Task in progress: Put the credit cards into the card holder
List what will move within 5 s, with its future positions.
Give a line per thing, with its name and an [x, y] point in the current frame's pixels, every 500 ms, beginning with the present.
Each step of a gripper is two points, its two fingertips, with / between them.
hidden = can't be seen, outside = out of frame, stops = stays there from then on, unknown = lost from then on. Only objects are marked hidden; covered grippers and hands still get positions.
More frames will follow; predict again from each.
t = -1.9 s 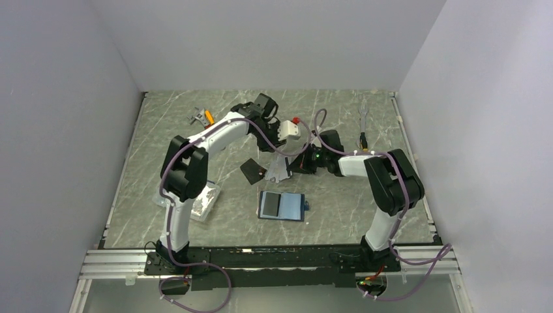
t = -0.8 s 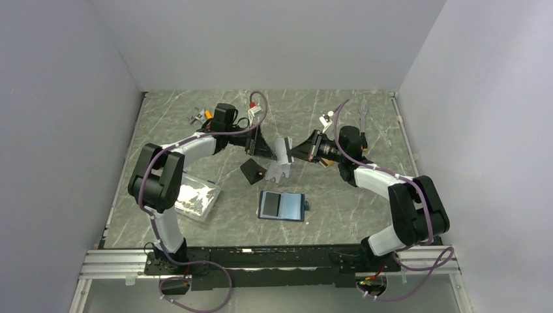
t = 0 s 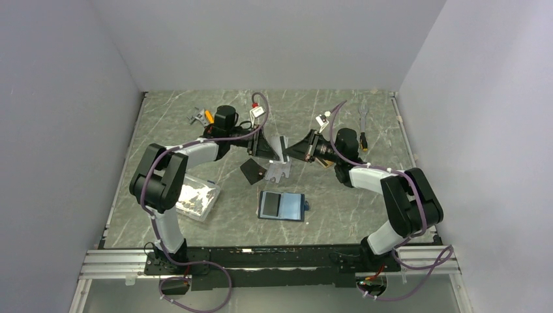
silver card with black stripe: [279, 150] [277, 149] [277, 150] [278, 150] [278, 150] [279, 147] [277, 152] [279, 158] [283, 164] stops
silver printed card: [280, 169] [280, 169] [280, 169] [280, 169] [280, 169] [282, 163] [287, 161] [292, 162] [296, 160] [296, 158] [291, 157]
robot's left gripper: [279, 158]/[279, 159] [279, 158]/[279, 158] [279, 159]/[279, 159] [278, 160]/[278, 161] [278, 160]/[278, 160] [280, 152]/[280, 152] [277, 161]/[278, 161] [276, 164]/[277, 164] [277, 167]/[282, 169] [265, 156]/[278, 166] [261, 118]/[270, 139]
robot's right gripper: [283, 151]/[283, 152] [282, 151]/[283, 153] [279, 148]/[280, 150] [286, 142]/[287, 144] [284, 142]/[284, 142] [289, 140]/[290, 140] [293, 151]/[293, 151] [298, 157]/[298, 157] [304, 150]/[304, 150] [304, 149]/[304, 149] [299, 148]/[299, 148]

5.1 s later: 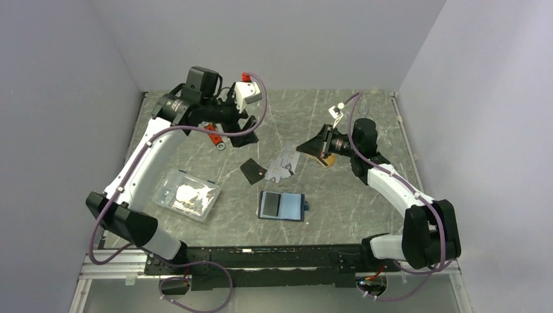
silver printed card: [289, 157] [280, 161] [274, 162] [272, 163] [271, 163] [268, 161] [265, 159] [267, 161] [281, 152] [292, 177] [300, 193]
robot's left gripper: [249, 118]/[259, 140] [246, 130]/[255, 152] [263, 150]/[263, 168] [266, 159]/[264, 169] [266, 162]/[266, 162] [266, 159]/[266, 159] [264, 160]/[264, 160] [266, 157]/[264, 163] [265, 157]/[264, 162] [269, 175]/[270, 180] [262, 199]/[262, 203]
robot's right gripper: [297, 148]/[297, 148] [287, 152]/[287, 152] [279, 154]/[279, 154] [277, 151]/[277, 151] [272, 151]/[272, 151] [272, 160]/[272, 158] [267, 159]/[267, 159] [265, 164]/[265, 164] [283, 156]/[283, 156] [296, 171]/[296, 171] [305, 204]/[305, 204]

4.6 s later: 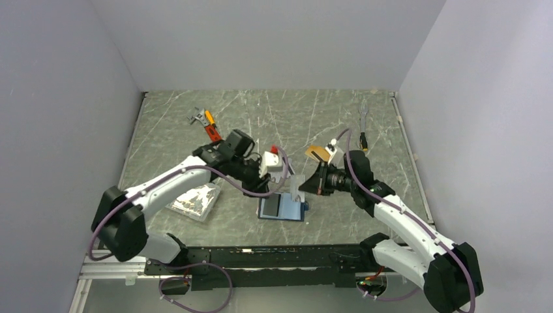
silver printed card: [297, 188] [301, 195] [304, 203] [304, 204] [303, 204] [302, 204] [300, 202] [297, 199] [289, 199] [284, 201] [283, 204]
robot's left gripper: [268, 191]/[269, 196] [262, 200]/[262, 204] [262, 200]/[262, 203] [262, 201]/[262, 203] [258, 203]/[258, 204] stops
robot's right gripper: [299, 187]/[300, 187] [306, 203]/[306, 203] [307, 201]/[307, 201] [306, 201]/[306, 201] [307, 203]/[307, 203] [304, 202]/[304, 202] [302, 200]/[302, 200] [296, 201]/[296, 201] [288, 198]/[288, 199] stops

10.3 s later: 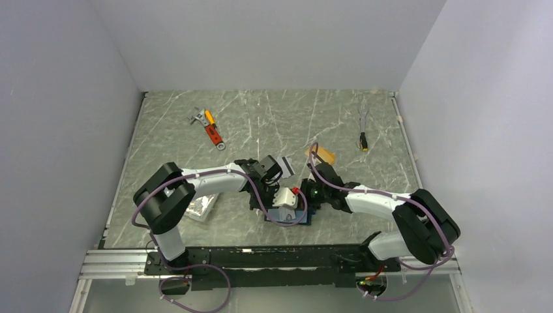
robot's left gripper: [265, 211]/[265, 211] [265, 211]/[265, 211] [265, 212]/[265, 212] [265, 211]/[265, 211] [265, 211]/[265, 211] [265, 211]/[265, 211] [265, 211]/[265, 211] [265, 210]/[265, 210] [264, 208]/[264, 208] [275, 173]/[275, 173] [275, 168]/[275, 168]
robot's right gripper: [292, 207]/[292, 207] [295, 206]/[295, 206] [292, 205]/[293, 205] [289, 207]/[294, 208] [294, 211]/[296, 211] [285, 209]/[286, 209] [289, 200]/[290, 200] [288, 207]/[288, 207] [289, 201]/[290, 202] [314, 145]/[321, 148] [331, 147]/[337, 150]

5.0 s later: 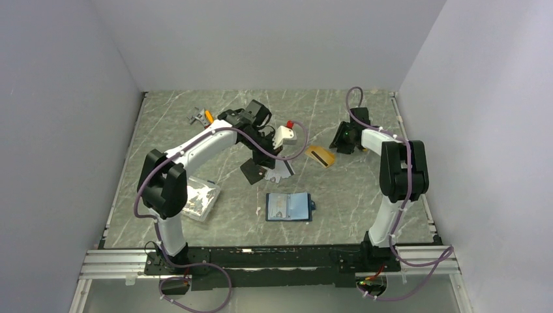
gold card with black stripe: [321, 156] [320, 156] [313, 159] [312, 159] [312, 160] [309, 171] stops
robot's left gripper: [275, 168]/[275, 168] [274, 165]/[274, 165] [272, 170]/[272, 170] [272, 170]/[272, 170] [272, 169]/[272, 169] [271, 170]/[271, 170] [275, 164]/[275, 164] [296, 171]/[296, 171] stops
robot's right gripper: [331, 147]/[337, 150] [327, 152]/[331, 154] [320, 162]/[325, 164] [312, 120]/[318, 122] [307, 140]/[313, 141] [312, 158]/[317, 158] [316, 155]/[323, 156] [320, 165]/[325, 168] [316, 170]/[320, 175] [312, 172]/[316, 177] [312, 172]/[316, 177]

